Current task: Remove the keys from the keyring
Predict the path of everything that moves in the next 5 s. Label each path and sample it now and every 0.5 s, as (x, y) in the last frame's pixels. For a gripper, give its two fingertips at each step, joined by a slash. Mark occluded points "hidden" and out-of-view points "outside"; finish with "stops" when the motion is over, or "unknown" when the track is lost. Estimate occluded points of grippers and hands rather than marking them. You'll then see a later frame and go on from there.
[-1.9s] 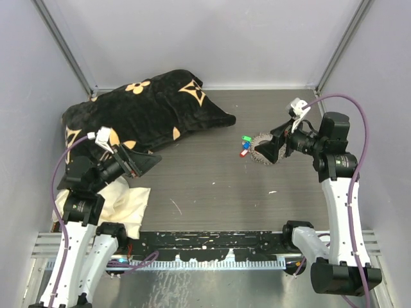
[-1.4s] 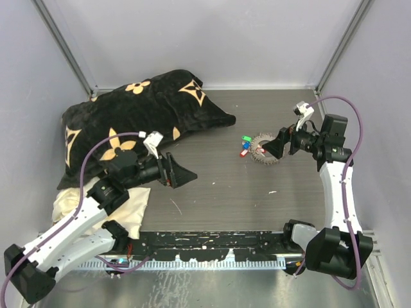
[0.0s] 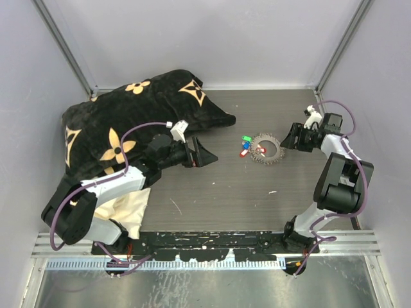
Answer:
large metal keyring with tagged keys: (265, 149) (265, 149) (265, 149) (262, 148) (257, 147) (242, 152) (230, 160) (226, 165) (223, 168) (221, 171) (218, 173)
robot's left gripper: (205, 158)/(217, 157) (205, 157)/(217, 157) (205, 157)/(217, 156) (206, 158)/(216, 157) (205, 156)/(214, 158) (206, 156)/(215, 162) (212, 154)/(219, 171) (216, 143)/(222, 161) (223, 148)/(224, 163) (226, 160)/(226, 161) (215, 166)/(216, 167)
robot's right gripper: (281, 145)/(292, 147) (282, 150)/(288, 152) (281, 149)/(286, 151) (279, 149)/(283, 150) (273, 144)/(277, 143) (256, 145)/(259, 143) (240, 152)/(242, 149) (235, 156)/(237, 152) (232, 158)/(233, 154) (232, 157)/(234, 154) (236, 167)/(239, 148)

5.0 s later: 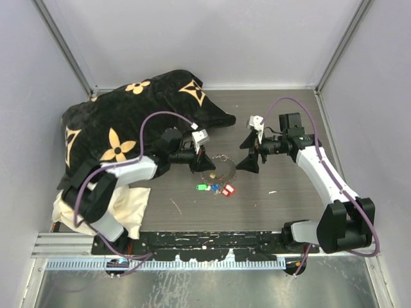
large metal keyring with tagged keys: (218, 173) (220, 169) (221, 164) (223, 164) (226, 165) (225, 166) (224, 166) (216, 155) (213, 147) (213, 144) (214, 142)
robot's left gripper: (215, 166)/(215, 167) (212, 164)/(213, 165) (212, 158)/(213, 159) (216, 156)/(216, 158) (218, 154)/(223, 165) (223, 163)/(226, 170) (222, 163)/(223, 165) (206, 148)/(207, 149) (208, 144)/(209, 144) (210, 143)/(211, 144) (212, 142)/(213, 142)
robot's right gripper: (236, 167)/(239, 148) (235, 175)/(236, 155) (235, 172)/(234, 155) (231, 163)/(231, 160) (232, 162)/(231, 161) (233, 164)/(233, 163) (234, 169)/(233, 158) (242, 168)/(245, 147) (236, 170)/(238, 156) (232, 162)/(233, 156) (231, 159)/(232, 154)

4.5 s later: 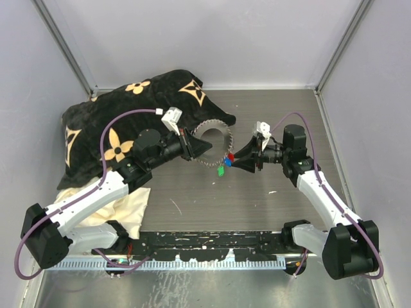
large metal keyring with tagged keys: (213, 144) (214, 142) (216, 141) (213, 143) (213, 144) (213, 146) (211, 150) (211, 152) (211, 153) (220, 162) (237, 160)
robot's left gripper: (210, 143)/(211, 144) (212, 142)/(213, 142) (213, 141)/(214, 141) (209, 142)/(211, 143) (208, 143)/(209, 144) (207, 143)/(209, 144) (206, 148)/(208, 149) (205, 150)/(207, 151) (205, 151)/(206, 152) (204, 156)/(208, 158) (194, 155)/(202, 160)
robot's right gripper: (232, 163)/(233, 156) (231, 159)/(233, 154) (232, 155)/(233, 153) (236, 153)/(236, 153) (238, 155)/(238, 154) (238, 157)/(238, 156) (234, 163)/(234, 163) (240, 157)/(240, 156) (239, 158)/(239, 158) (241, 157)/(241, 157) (246, 147)/(247, 146)

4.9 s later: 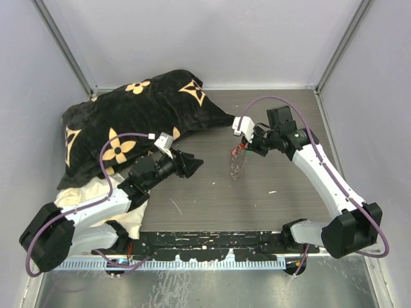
large metal keyring with tagged keys: (238, 161) (232, 153) (224, 175) (230, 173) (234, 179) (231, 189) (233, 189) stops
robot's left gripper: (194, 155)/(202, 160) (198, 151)/(206, 162) (203, 151)/(207, 164) (209, 154)/(213, 167) (214, 152)/(216, 163) (226, 163)/(227, 172) (230, 164)/(231, 170) (234, 168)/(235, 174) (234, 172)/(235, 179) (221, 169)/(224, 180) (227, 172)/(228, 178)
robot's right gripper: (246, 148)/(246, 148) (246, 132)/(246, 132) (246, 149)/(246, 148) (242, 153)/(242, 152) (241, 160)/(240, 159) stops

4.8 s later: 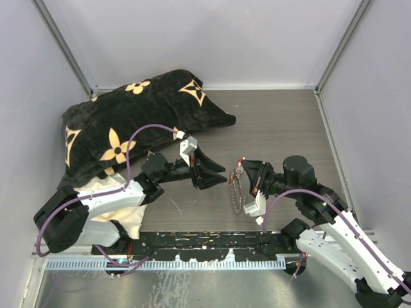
robot's left gripper: (225, 170)/(227, 178) (228, 171)/(230, 176) (230, 174)/(232, 177) (233, 176)/(234, 177) (234, 178)/(235, 179) stops

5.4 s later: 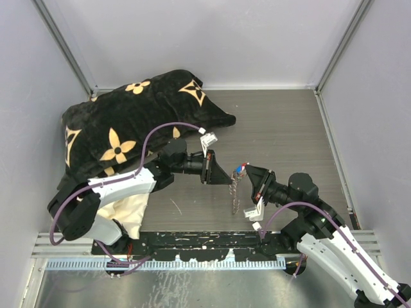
robot's left gripper: (231, 181)/(231, 181) (229, 184)/(230, 185) (228, 193)/(228, 202) (222, 172)/(224, 185) (233, 172)/(234, 183) (238, 172)/(239, 182) (237, 170)/(239, 179) (237, 168)/(238, 169) (242, 174)/(243, 173) (244, 176)/(245, 175) (246, 176)/(246, 175)

